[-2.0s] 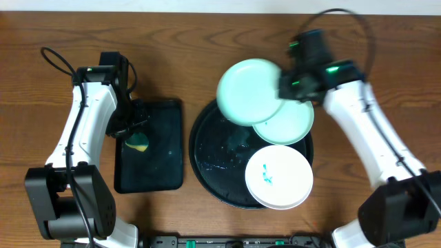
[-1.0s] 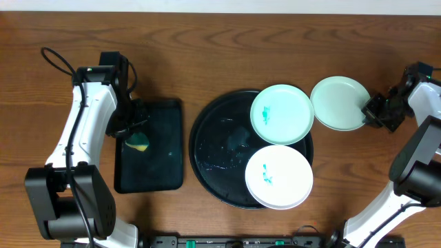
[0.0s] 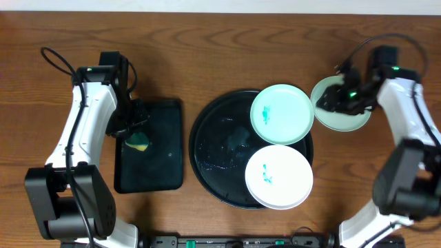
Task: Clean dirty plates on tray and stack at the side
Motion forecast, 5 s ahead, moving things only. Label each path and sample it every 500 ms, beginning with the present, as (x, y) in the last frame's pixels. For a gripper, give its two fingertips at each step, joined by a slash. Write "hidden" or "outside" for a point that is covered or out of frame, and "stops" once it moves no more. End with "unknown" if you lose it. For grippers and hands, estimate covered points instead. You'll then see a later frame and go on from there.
mint green plate: (282, 114) (274, 114) (271, 114) (266, 115) (264, 109) (256, 101) (238, 121) (240, 126) stops
green and yellow sponge: (137, 140) (137, 140) (137, 140) (137, 140) (137, 140) (137, 140) (137, 140) (137, 136) (145, 147) (150, 147) (160, 135)
robot's left gripper: (134, 132)/(135, 132) (134, 133)/(135, 132) (134, 133)/(135, 132) (134, 133)/(135, 133) (134, 134)/(135, 133) (134, 134)/(135, 133) (134, 133)/(135, 132) (134, 128)/(136, 128) (143, 142)/(144, 142) (145, 145)/(146, 144) (153, 134)/(155, 134)
robot's right gripper: (319, 103)/(331, 105) (295, 107)/(303, 108) (297, 107)/(300, 107) (292, 104)/(295, 104) (293, 106)/(293, 106) (287, 101)/(287, 101) (267, 116)/(267, 116) (268, 126)/(268, 126) stops

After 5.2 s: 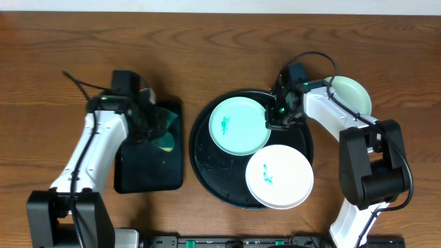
mint green plate: (240, 126) (238, 129) (236, 131) (234, 134) (235, 135) (228, 137) (224, 140) (228, 145) (229, 144) (229, 141) (229, 138)
white plate: (279, 177) (281, 176) (282, 176) (284, 175) (287, 173) (285, 170) (286, 166) (293, 161) (293, 162) (291, 166) (289, 168)
green and yellow sponge: (164, 131) (191, 133) (219, 135) (241, 137) (245, 139) (223, 135) (207, 134) (221, 146) (240, 149) (239, 141) (215, 138)
robot's left gripper: (161, 132)/(163, 131) (202, 130)/(204, 130) (216, 136)/(218, 136) (248, 143)/(249, 142) (241, 136)/(243, 136) (215, 126)/(216, 125) (198, 135)/(200, 135) (220, 154)/(222, 154) (245, 151)/(246, 151) (241, 142)/(242, 142) (206, 139)/(207, 139)
robot's right gripper: (267, 126)/(267, 126) (263, 131)/(263, 131) (261, 131)/(261, 131) (261, 131)/(261, 131) (262, 131)/(262, 131) (261, 132)/(261, 132) (253, 135)/(253, 135) (255, 135)/(255, 135) stops

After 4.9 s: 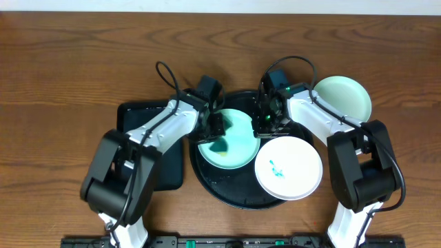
mint green plate: (229, 138) (229, 138) (227, 128) (245, 127) (221, 117) (231, 101) (256, 94) (258, 107) (242, 116) (236, 117) (244, 118)
green and yellow sponge: (221, 136) (189, 147) (149, 158) (143, 156) stops
robot's left gripper: (213, 139)/(214, 138) (185, 141)/(187, 141) (144, 150)/(146, 149) (139, 148)/(141, 148) stops
robot's right gripper: (257, 135)/(257, 135) (257, 135)/(257, 135) (256, 122)/(256, 122) (275, 121)/(275, 121) (250, 112)/(250, 112) (261, 90)/(261, 90) (294, 82)/(294, 82) (283, 88)/(283, 88) (250, 97)/(250, 97) (239, 99)/(239, 99) (249, 97)/(249, 97)

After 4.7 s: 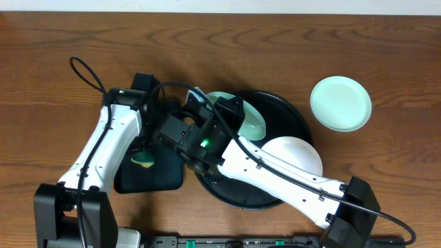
mint green plate: (236, 116) (249, 118) (241, 112) (290, 89) (337, 105) (344, 106) (342, 104) stops
white plate: (289, 168) (289, 168) (289, 168) (289, 168) (289, 168) (289, 168) (289, 168) (289, 168) (289, 168) (286, 164) (279, 154)
robot's right gripper: (240, 99)/(240, 99) (255, 101)/(255, 101) (260, 101)/(260, 101) (340, 88)/(340, 88) (375, 119)/(375, 119) (371, 119)/(371, 119) (360, 110)/(364, 115) (321, 98)/(334, 102) (321, 152)/(334, 157) (313, 171)/(325, 176) (309, 167)/(309, 167)

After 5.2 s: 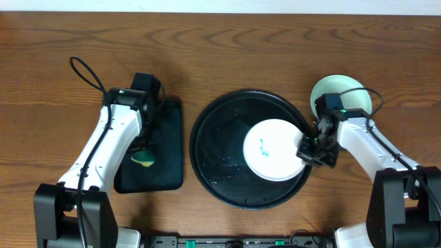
white plate: (275, 149) (243, 149) (243, 149) (243, 149) (243, 149) (243, 149) (243, 149) (244, 149) (243, 148) (240, 149) (239, 154)
green and yellow sponge: (143, 156) (147, 146) (151, 152) (154, 146) (162, 142) (196, 145) (230, 148) (255, 152) (248, 141) (231, 136) (232, 147)
robot's left gripper: (139, 147)/(141, 147) (143, 139)/(145, 138) (148, 147)/(150, 146) (148, 147)/(150, 146) (162, 133)/(164, 132) (208, 139)/(210, 139) (230, 151)/(232, 151) (261, 156)/(263, 156) (241, 137)/(243, 136) (212, 144)/(213, 143) (212, 155)/(213, 155)
robot's right gripper: (303, 161)/(303, 161) (271, 149)/(271, 149) (270, 149)/(270, 149) (270, 149)/(270, 149) (270, 149)/(270, 149) (270, 149)/(270, 149) (271, 148)/(271, 148) (272, 148)/(272, 148) (272, 149)/(272, 149) (265, 151)/(265, 151) (263, 152)/(263, 152)

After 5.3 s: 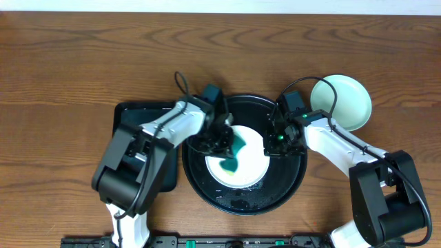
white plate: (238, 156) (238, 156) (238, 156) (249, 136) (250, 127) (257, 122) (264, 118) (271, 114) (267, 116) (254, 120) (245, 124)
green and yellow sponge: (232, 153) (208, 156) (184, 159) (142, 155) stops
robot's left gripper: (233, 158)/(234, 157) (238, 158)/(239, 157) (183, 154)/(185, 154) (138, 149)/(140, 148) (137, 153)/(138, 152) stops
robot's right gripper: (266, 152)/(266, 152) (266, 152)/(266, 152) (266, 152)/(266, 152) (278, 126)/(278, 126) (277, 114)/(277, 114) (277, 109)/(277, 109) (283, 96)/(283, 96) (279, 96)/(279, 96) (274, 98)/(274, 98) (259, 105)/(259, 105) (275, 101)/(275, 101)

